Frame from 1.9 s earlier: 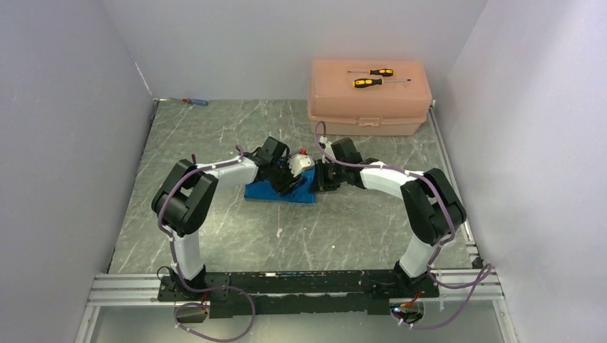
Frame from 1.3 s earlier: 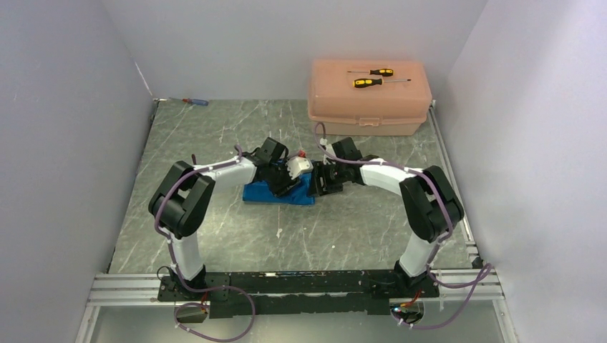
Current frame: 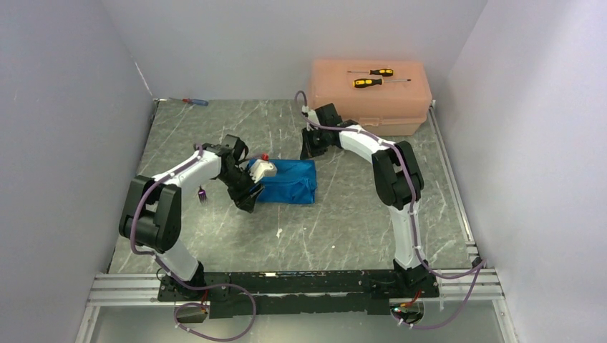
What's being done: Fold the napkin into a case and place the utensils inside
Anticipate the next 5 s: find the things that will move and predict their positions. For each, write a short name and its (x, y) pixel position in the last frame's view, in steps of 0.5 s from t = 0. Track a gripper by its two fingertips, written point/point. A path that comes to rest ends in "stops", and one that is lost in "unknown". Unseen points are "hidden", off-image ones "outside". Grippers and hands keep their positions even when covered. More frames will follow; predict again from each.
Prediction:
blue napkin: (282, 181) (282, 181) (290, 187) stops
left gripper: (249, 212)/(260, 196) (240, 203)/(254, 194) (249, 180)/(263, 171) (252, 175)/(266, 159) (254, 169)/(269, 146) (279, 209)/(291, 187) (281, 213)/(293, 192) (281, 213)/(293, 195) (278, 218)/(293, 203) (277, 215)/(291, 205) (276, 206)/(287, 201)
right gripper: (302, 159)/(306, 157) (303, 165)/(307, 164) (319, 187)/(324, 188) (315, 191)/(320, 193) (311, 194)/(316, 197) (302, 203)/(308, 207) (295, 205)/(301, 209) (291, 209)/(297, 213) (290, 215)/(296, 219) (289, 216)/(295, 221) (287, 218)/(294, 223)

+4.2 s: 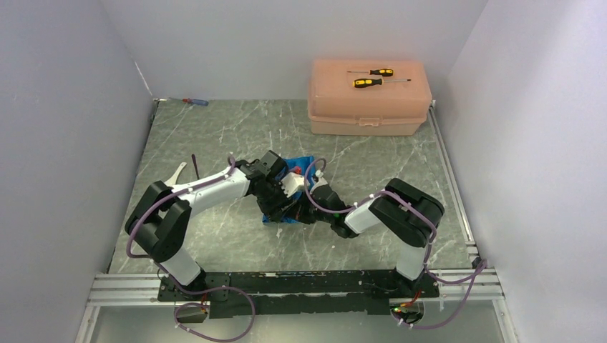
left gripper: (277, 221)/(293, 208) (276, 209)/(288, 202) (277, 210)/(287, 203) (279, 218)/(290, 210) (281, 228)/(298, 217) (281, 231)/(304, 216) (266, 218)/(286, 199) (255, 211)/(270, 191) (256, 212)/(270, 194) (256, 207)/(269, 191) (255, 206)/(268, 190)
right gripper: (290, 215)/(297, 220) (288, 218)/(294, 223) (288, 216)/(296, 222) (302, 208)/(310, 213) (316, 201)/(320, 208) (317, 204)/(321, 210) (308, 216)/(313, 222) (293, 224)/(299, 232) (283, 225)/(289, 233) (275, 223)/(281, 231) (268, 221)/(274, 229)

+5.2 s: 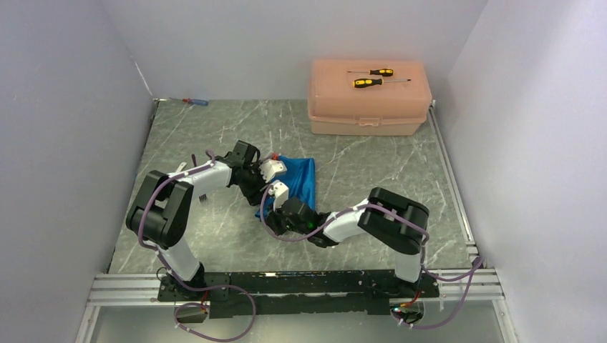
left gripper: (255, 206)/(267, 190) (254, 206)/(270, 189) (248, 212)/(263, 193) (248, 212)/(264, 194) (244, 212)/(263, 195) (247, 213)/(265, 195) (255, 217)/(273, 198) (257, 222)/(276, 206) (252, 215)/(263, 206) (252, 214)/(263, 205) (261, 209)/(269, 203)
right gripper: (265, 220)/(271, 228) (289, 218)/(295, 227) (310, 220)/(315, 228) (303, 221)/(308, 228) (297, 222)/(304, 228) (298, 220)/(304, 226) (294, 213)/(300, 217) (283, 210)/(290, 213) (280, 211)/(286, 214) (279, 208)/(286, 211) (288, 222)/(295, 227)

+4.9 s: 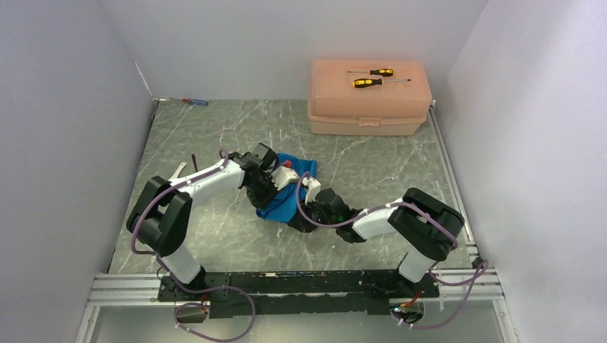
left gripper: (261, 208)/(268, 203) (262, 209)/(269, 204) (263, 209)/(271, 203) (266, 209)/(275, 202) (272, 216)/(284, 205) (275, 222)/(289, 203) (278, 227)/(295, 204) (274, 209)/(287, 184) (270, 203)/(281, 179) (261, 193)/(274, 169) (258, 230)/(278, 225)
right gripper: (288, 223)/(295, 227) (288, 217)/(295, 223) (286, 216)/(293, 222) (284, 220)/(289, 226) (286, 219)/(291, 225) (298, 209)/(304, 215) (309, 176)/(313, 183) (288, 195)/(295, 201) (286, 206)/(293, 212) (288, 161)/(294, 167) (280, 161)/(286, 165)

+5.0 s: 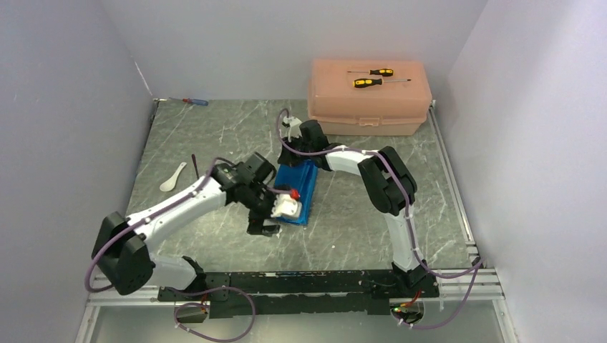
left gripper: (258, 234)/(279, 231) (294, 242)/(310, 206) (290, 239)/(304, 209) (275, 239)/(290, 211) (262, 245)/(281, 214) (261, 257)/(280, 226) (271, 243)/(287, 221) (274, 233)/(285, 219) (270, 232)/(282, 217) (265, 237)/(278, 219) (265, 236)/(279, 220)
right gripper: (279, 161)/(285, 165) (273, 155)/(281, 159) (284, 164)/(291, 167) (302, 168)/(310, 173) (311, 174)/(318, 180) (291, 174)/(298, 181) (286, 196)/(292, 201) (286, 202)/(293, 207) stops

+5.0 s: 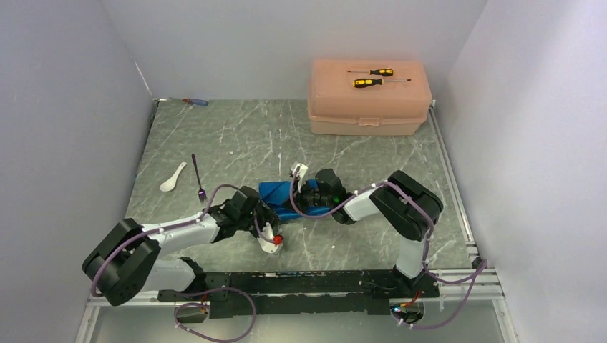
left gripper: (265, 236)/(279, 220) (265, 236)/(279, 221) (265, 227)/(276, 211) (265, 221)/(274, 205) (265, 220)/(273, 203) (264, 218)/(271, 202) (264, 217)/(270, 200) (262, 215)/(269, 197) (261, 215)/(269, 194) (259, 216)/(266, 189) (256, 217)/(260, 184)
right gripper: (283, 204)/(289, 208) (284, 207)/(290, 210) (288, 200)/(294, 199) (288, 203)/(293, 197) (285, 219)/(288, 208) (287, 230)/(288, 208) (287, 226)/(287, 207) (286, 220)/(286, 206) (284, 217)/(285, 206) (282, 217)/(284, 206) (279, 216)/(281, 206)

